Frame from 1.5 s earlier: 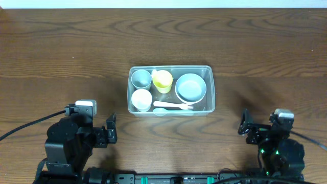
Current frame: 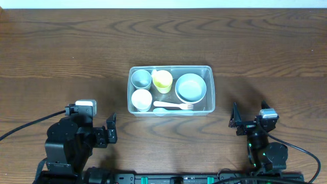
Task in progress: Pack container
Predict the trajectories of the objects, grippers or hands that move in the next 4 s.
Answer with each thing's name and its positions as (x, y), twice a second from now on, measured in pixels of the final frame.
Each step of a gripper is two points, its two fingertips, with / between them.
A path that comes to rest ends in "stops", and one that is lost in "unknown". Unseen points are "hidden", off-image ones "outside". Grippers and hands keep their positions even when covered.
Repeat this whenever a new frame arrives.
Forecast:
robot's left gripper: (83, 113)/(114, 115) (83, 114)/(114, 115) (88, 118)/(116, 120) (90, 103)/(117, 104) (86, 105)/(113, 103) stops

